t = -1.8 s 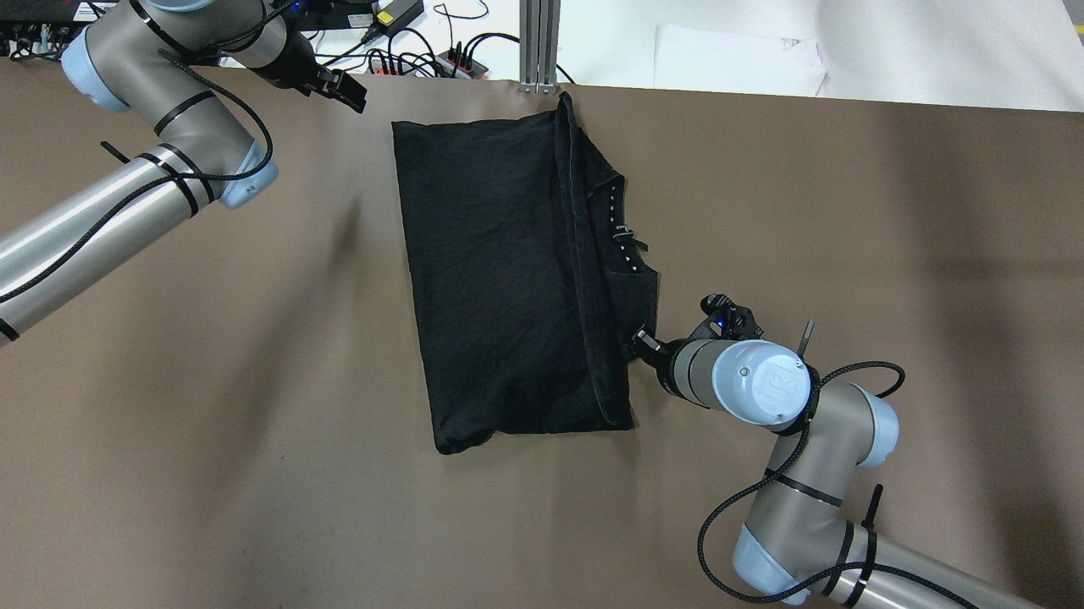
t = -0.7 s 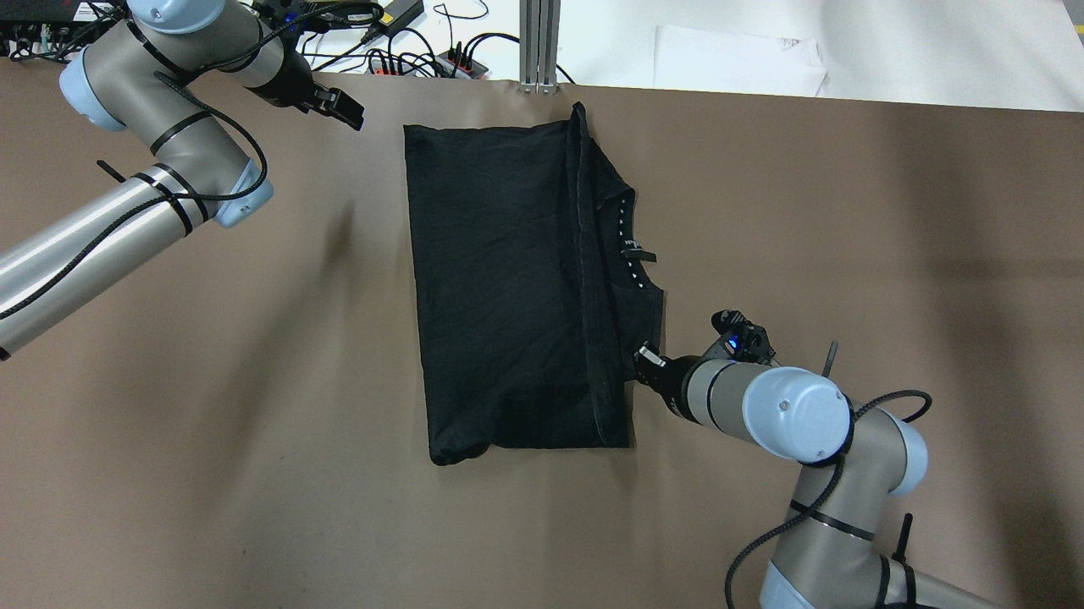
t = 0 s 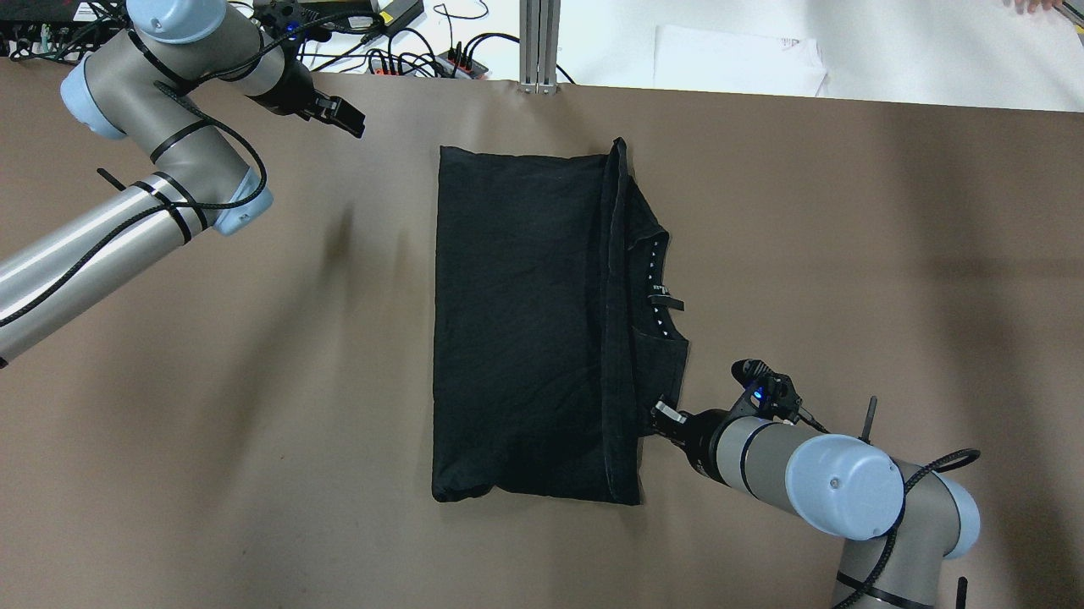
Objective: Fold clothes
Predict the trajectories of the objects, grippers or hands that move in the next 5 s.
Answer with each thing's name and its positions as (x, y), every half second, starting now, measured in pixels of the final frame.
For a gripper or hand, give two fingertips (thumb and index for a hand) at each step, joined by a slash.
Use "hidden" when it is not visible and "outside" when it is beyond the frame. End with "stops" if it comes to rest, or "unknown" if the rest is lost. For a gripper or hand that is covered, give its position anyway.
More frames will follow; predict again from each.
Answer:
human hand: (1059, 5)/(1045, 12) (1043, 8)/(1027, 16) (1039, 8)/(1022, 18) (1038, 8)/(1021, 19) (1038, 8)/(1021, 19) (1038, 8)/(1021, 18) (1037, 7)/(1020, 16) outside outside outside outside
robot's left gripper: (313, 117)/(361, 133) (316, 122)/(364, 138) (318, 127)/(366, 143) (317, 128)/(364, 145) (318, 130)/(365, 146) (322, 134)/(368, 150) (320, 136)/(366, 153) (315, 142)/(361, 158) stops
robot's right gripper: (651, 416)/(663, 425) (610, 368)/(665, 391) (601, 344)/(656, 358) (619, 346)/(676, 354) (672, 341)/(729, 341) (668, 334)/(729, 331) (585, 381)/(644, 376) (576, 457)/(627, 442) (597, 472)/(636, 455) (616, 467)/(640, 455) (628, 466)/(643, 458)

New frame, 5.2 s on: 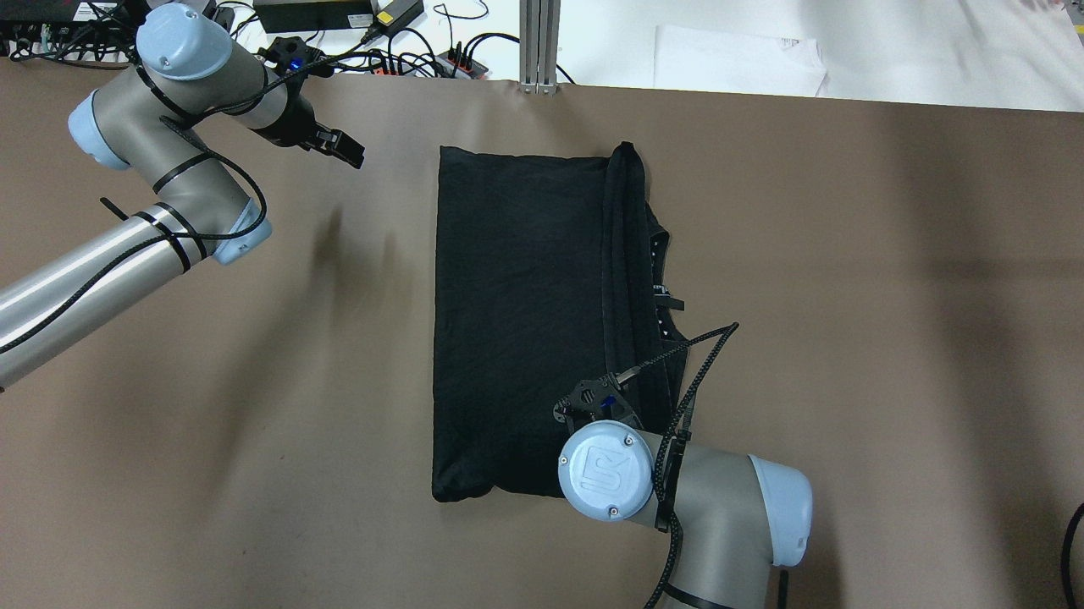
black T-shirt: (549, 325) (553, 327) (564, 338) (564, 338) (564, 338) (564, 338) (564, 338) (566, 339) (571, 341) stops
metal reacher claw tool: hidden hidden hidden (930, 8) (830, 25) (745, 39) stops
robot's right gripper: (638, 461)/(639, 461) (693, 476)/(694, 476) (667, 474)/(693, 466) (643, 406)/(701, 391) (645, 387)/(701, 371) (642, 397)/(698, 381) (648, 398)/(699, 381) (680, 387)/(716, 373) (706, 384)/(741, 369) (677, 357)/(723, 341) (621, 314)/(676, 301)

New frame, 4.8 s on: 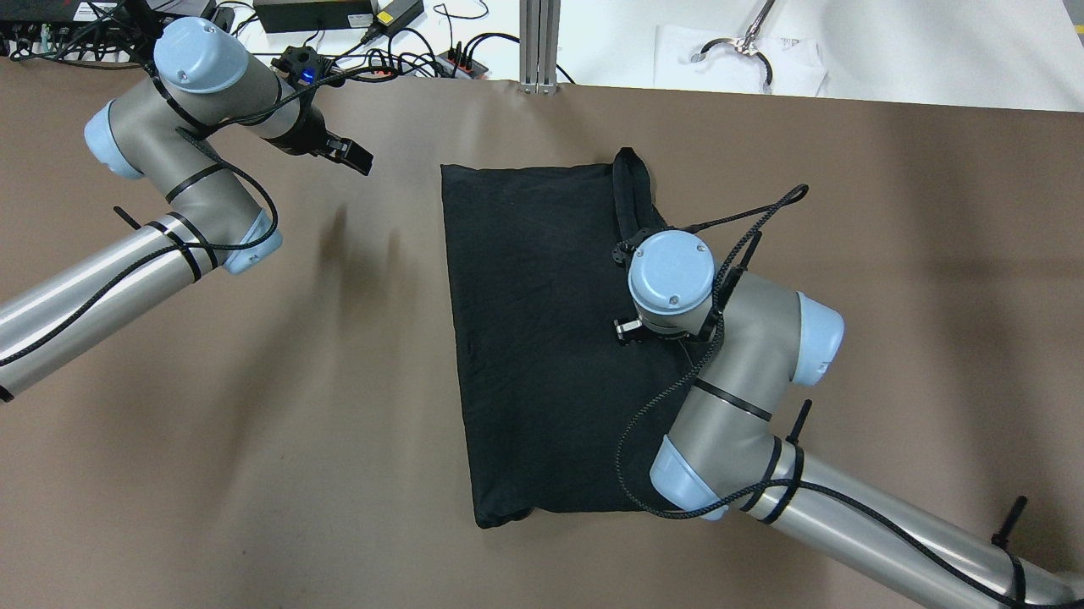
black T-shirt: (574, 342) (574, 342) (574, 342) (574, 342) (574, 342) (574, 342) (574, 342) (574, 342) (574, 342) (572, 344) (547, 351)
robot's left gripper: (322, 153)/(369, 170) (321, 154)/(368, 171) (321, 153)/(367, 170) (321, 153)/(367, 171) (323, 152)/(370, 169) (363, 199)/(412, 204) (393, 300)/(444, 297) (426, 342)/(474, 340) (457, 352)/(478, 351) (468, 354)/(471, 354) (438, 359)/(438, 359)
robot's right gripper: (641, 334)/(689, 320) (623, 298)/(676, 285) (640, 285)/(693, 272) (697, 255)/(750, 240) (708, 252)/(760, 240) (672, 231)/(727, 232) (658, 218)/(713, 225) (660, 218)/(714, 226) (664, 222)/(718, 229) (668, 224)/(721, 231) (671, 228)/(725, 235)

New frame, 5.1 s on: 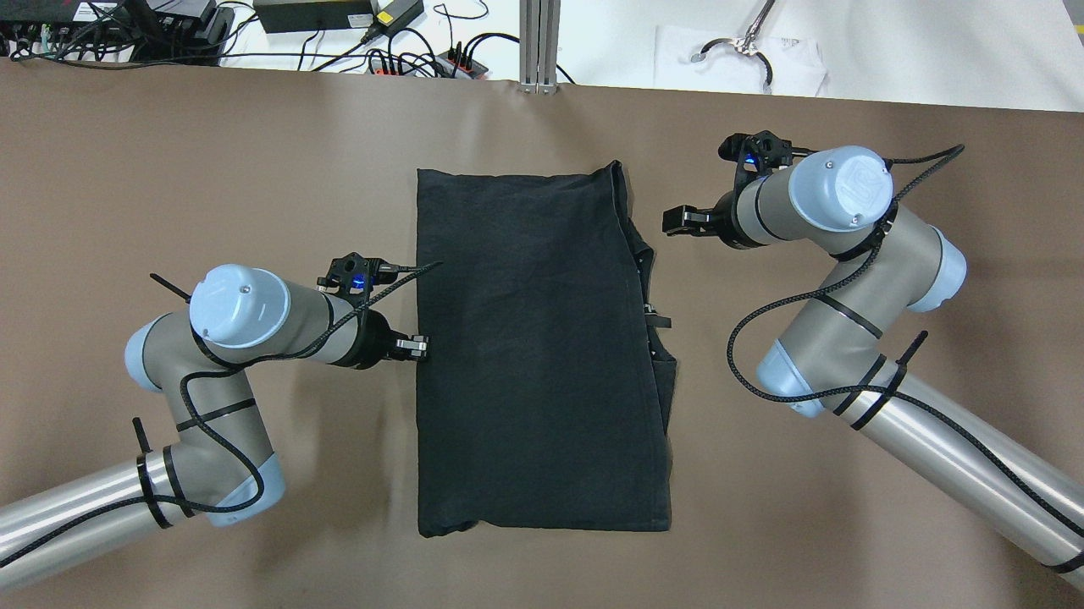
black T-shirt: (539, 354) (503, 355) stops
robot's left gripper: (428, 356)/(429, 356) (391, 337)/(392, 338) (371, 326)/(396, 328) (338, 350)/(389, 337) (332, 457)/(381, 435) (336, 517)/(385, 491) (355, 510)/(387, 492) (366, 503)/(378, 496) (354, 502)/(382, 486) (357, 499)/(382, 485) (375, 490)/(376, 489)
robot's right gripper: (672, 229)/(725, 236) (670, 231)/(724, 237) (652, 241)/(706, 250) (599, 293)/(650, 318) (562, 328)/(608, 364) (566, 330)/(611, 367) (569, 331)/(614, 368) (574, 333)/(620, 369) (576, 334)/(622, 371) (576, 335)/(622, 371) (576, 369)/(621, 403)

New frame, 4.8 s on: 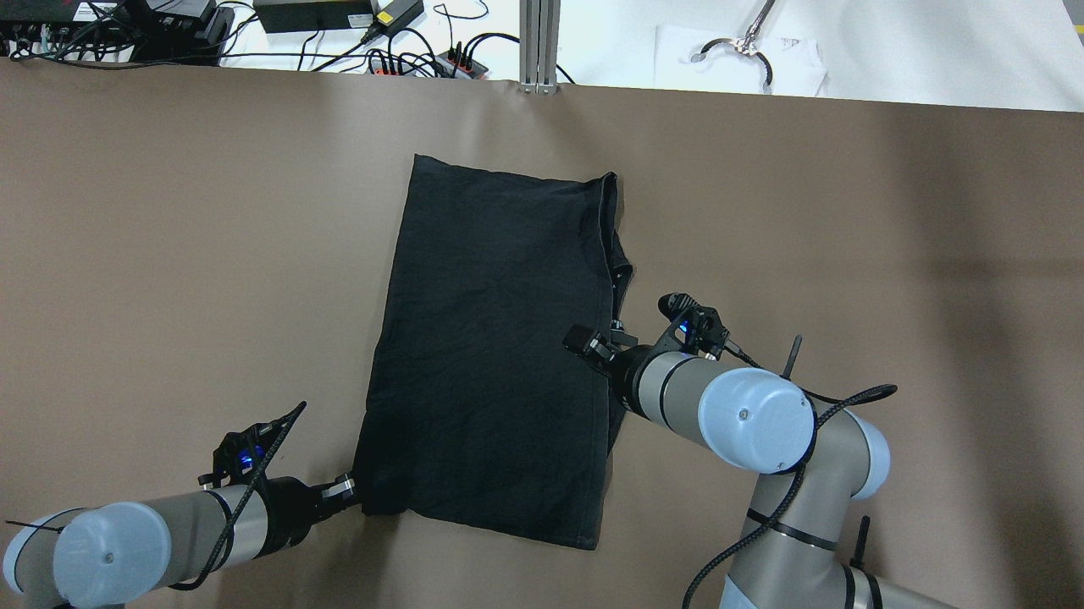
black T-shirt: (498, 355) (498, 355) (498, 355) (498, 355) (498, 355) (498, 355) (512, 357) (529, 356) (546, 355) (552, 338) (550, 319)
robot's left gripper: (368, 493)/(376, 488) (376, 487)/(378, 486) (376, 483)/(378, 482) (370, 483)/(372, 482) (370, 483)/(372, 482) (373, 483)/(374, 482) (383, 481)/(385, 479) (404, 508)/(406, 507) (426, 390)/(428, 389) (463, 263)/(465, 262) (465, 202)/(468, 201)
robot's right gripper: (573, 341)/(618, 378) (597, 402)/(639, 436) (597, 424)/(635, 457) (587, 432)/(621, 462) (574, 435)/(601, 459) (586, 444)/(590, 447) (601, 443)/(605, 446) (621, 501)/(626, 504) (644, 441)/(649, 444) (655, 340)/(659, 343) (649, 304)/(653, 307)

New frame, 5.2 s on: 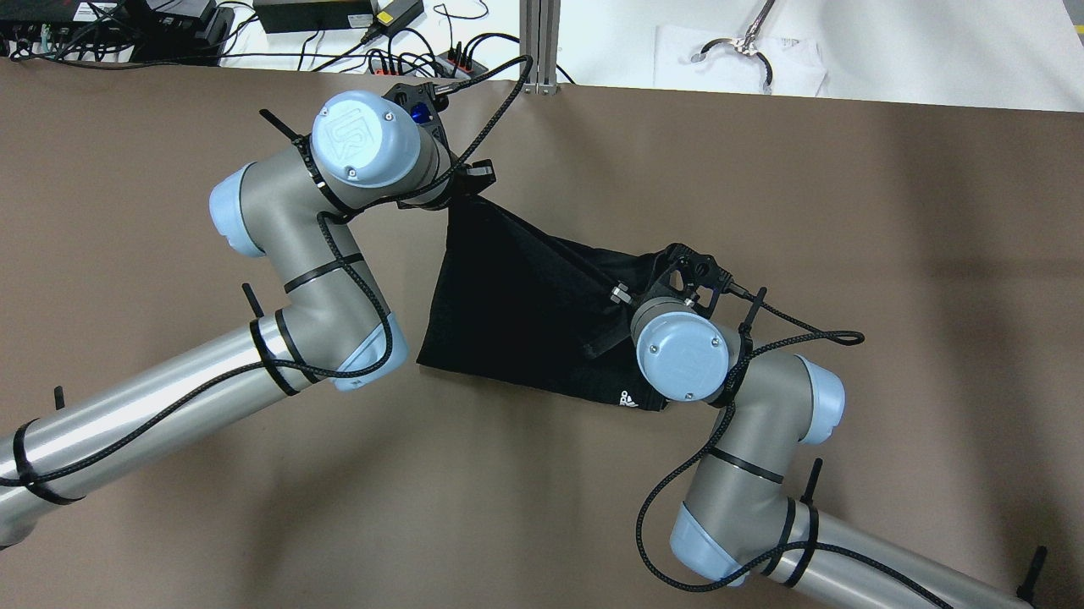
metal reacher claw tool: (745, 39) (745, 39) (745, 39) (745, 39) (745, 39) (745, 39) (745, 39) (745, 39) (736, 28) (701, 6) hidden
robot's left gripper: (464, 195)/(466, 194) (449, 178)/(486, 168) (432, 177)/(491, 159) (430, 178)/(488, 160) (428, 179)/(486, 162) (427, 179)/(485, 161) (427, 179)/(485, 161) (427, 169)/(486, 151) (327, 143)/(387, 141) (91, 72)/(157, 87) outside
robot's right gripper: (645, 301)/(649, 304) (625, 263)/(651, 282) (598, 264)/(637, 302) (579, 311)/(613, 344) (595, 324)/(596, 326) (643, 261)/(644, 261) (671, 225)/(674, 227) (657, 207)/(697, 226) (747, 211)/(804, 208) (986, 205)/(1057, 183) outside

